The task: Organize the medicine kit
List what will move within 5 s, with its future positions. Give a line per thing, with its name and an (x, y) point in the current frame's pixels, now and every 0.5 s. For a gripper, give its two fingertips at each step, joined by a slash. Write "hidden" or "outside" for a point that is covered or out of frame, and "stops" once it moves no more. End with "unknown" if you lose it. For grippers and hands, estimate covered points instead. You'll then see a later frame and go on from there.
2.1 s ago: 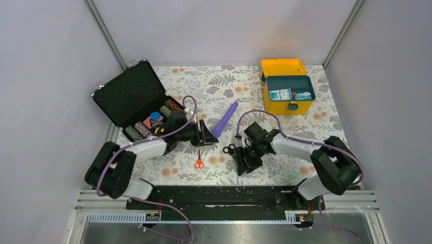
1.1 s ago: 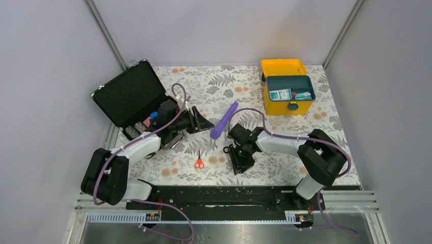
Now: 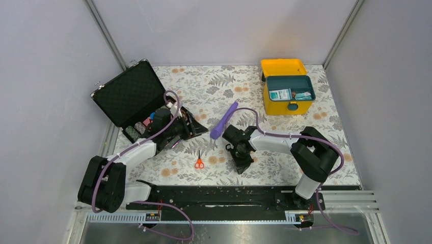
black-handled scissors: (234, 155) (234, 155) (234, 154) hidden hidden hidden (193, 79) (189, 66) (191, 65) (204, 65) (252, 64)
robot's left gripper: (202, 133)/(208, 130) (213, 146)/(219, 144) (223, 150)/(228, 149) (228, 149)/(229, 148) (224, 146)/(225, 146) (224, 117)/(225, 118) (205, 77)/(206, 78) (202, 59)/(202, 59) (202, 59)/(202, 59) (201, 61)/(202, 58) (195, 74)/(199, 71)
robot's right gripper: (241, 174)/(241, 174) (241, 174)/(241, 174) (239, 174)/(239, 174) (220, 168)/(220, 168) (229, 176)/(237, 169) (243, 131)/(254, 125) (227, 99)/(235, 91) (204, 90)/(209, 81) (190, 81)/(194, 77) (190, 76)/(190, 76) (249, 76)/(249, 76)

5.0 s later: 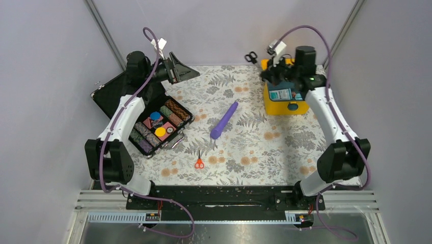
black-handled scissors: (257, 63) hidden (286, 82) (286, 82) (287, 83) (288, 84) hidden (288, 84) stops
robot's left gripper: (194, 75)/(199, 73) (190, 81)/(197, 80) (188, 84)/(196, 84) (187, 85)/(196, 84) (187, 87)/(196, 85) (184, 90)/(195, 89) (181, 107)/(193, 105) (181, 127)/(191, 125) (186, 158)/(193, 155) (189, 167)/(195, 164) (193, 167)/(198, 164)
robot's right gripper: (259, 74)/(259, 74) (296, 75)/(296, 75) (296, 79)/(296, 79) (298, 79)/(298, 78) (300, 81)/(300, 77) (300, 81)/(303, 69) (254, 98)/(263, 87) (225, 120)/(234, 112) (212, 148)/(219, 142) (205, 157)/(210, 154) (201, 164)/(203, 164)

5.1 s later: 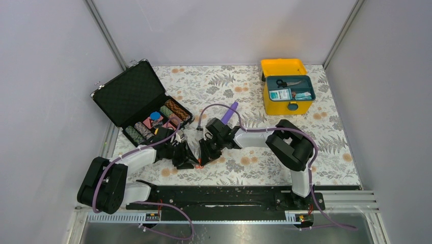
small orange scissors: (199, 161) (199, 161) (199, 161) (199, 160) (200, 159) (199, 154) (198, 147) (197, 139) (198, 135) (209, 128) (285, 74)
purple wand-shaped tube: (224, 121) (224, 121) (224, 121) (227, 118) (230, 115) stops
robot's left gripper: (194, 167)/(199, 164) (197, 168)/(199, 166) (196, 168)/(199, 165) (198, 167)/(201, 164) (199, 164)/(199, 164) (196, 160)/(197, 160) (198, 149)/(198, 149) (195, 145)/(195, 146) (196, 141)/(196, 142) (190, 132)/(197, 140) (191, 117)/(199, 125)
robot's right gripper: (201, 165)/(202, 164) (201, 165)/(202, 165) (202, 165)/(203, 165) (201, 162)/(202, 162) (202, 161)/(203, 161) (203, 145)/(207, 146) (218, 137)/(223, 135) (205, 125)/(206, 118) (194, 130)/(194, 127) (204, 122)/(204, 122) (283, 66)/(283, 66)

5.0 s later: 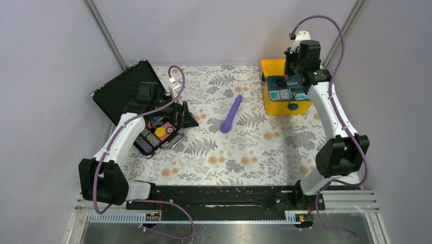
black-handled scissors: (288, 84) (288, 84) (288, 84) (288, 84) hidden hidden hidden hidden hidden (264, 128) (268, 129)
small orange scissors: (286, 73) hidden (288, 82) (288, 82) hidden hidden hidden hidden (264, 120) (264, 121) (268, 121)
yellow medicine box: (288, 88) (288, 88) (288, 88) (287, 88) (286, 87) (286, 94) (280, 117) (262, 127) (255, 131) (255, 132) (259, 131)
robot's left gripper: (191, 116)/(199, 124) (190, 109)/(200, 115) (190, 109)/(200, 114) (191, 110)/(201, 114) (191, 109)/(200, 114) (189, 107)/(201, 109) (199, 106)/(209, 102) (200, 111)/(211, 106) (209, 122)/(219, 115) (222, 124)/(227, 116) (241, 107)/(239, 103)
robot's right gripper: (286, 65)/(286, 65) (297, 69)/(297, 69) (286, 79)/(293, 75) (268, 76)/(275, 75) (262, 86)/(268, 85) (270, 95)/(270, 95) (272, 125)/(272, 125) (262, 144)/(262, 144) (261, 160)/(264, 149) (273, 130)/(283, 126) (292, 121)/(297, 128)

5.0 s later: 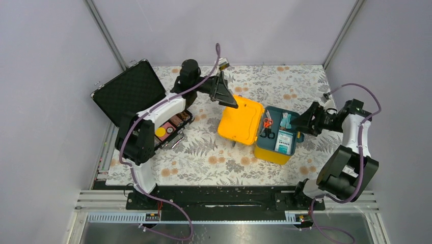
purple wand-shaped tube: hidden (222, 111) (221, 108) (224, 109) (231, 113) (238, 116) (242, 117) (245, 118) stops
yellow medicine box: (259, 131) (261, 133) (261, 133) (263, 132) (272, 128) (272, 127) (271, 128) stops
robot's left gripper: (239, 106)/(237, 103) (250, 104)/(257, 103) (214, 127)/(224, 124) (227, 126)/(231, 122) (248, 109)/(246, 106) (262, 118)/(259, 117) (260, 121)/(264, 124) (268, 122)/(272, 125) (278, 125)/(282, 131) stops
robot's right gripper: (291, 122)/(296, 128) (305, 123)/(311, 130) (303, 126)/(309, 134) (301, 127)/(303, 136) (297, 128)/(298, 136) (293, 124)/(292, 132) (291, 121)/(288, 127) (296, 118)/(292, 125) (294, 120)/(290, 128) (290, 118)/(286, 126) (290, 122)/(288, 128)

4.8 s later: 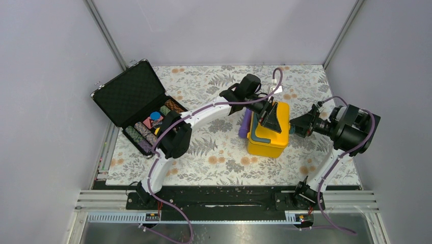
robot's left gripper: (277, 125)/(281, 131) (277, 125)/(281, 131) (277, 124)/(281, 131) (277, 124)/(281, 130) (277, 123)/(281, 130) (276, 122)/(281, 129) (276, 121)/(280, 129) (276, 121)/(280, 129) (266, 113)/(272, 123) (221, 80)/(234, 89) (180, 62)/(199, 68)
robot's right gripper: (290, 121)/(287, 127) (292, 122)/(290, 128) (292, 122)/(291, 127) (291, 123)/(289, 128) (287, 124)/(286, 127) (286, 124)/(285, 128) (286, 121)/(284, 126) (284, 126)/(283, 131) (292, 109)/(290, 117) (295, 93)/(306, 98) (301, 68)/(321, 71)

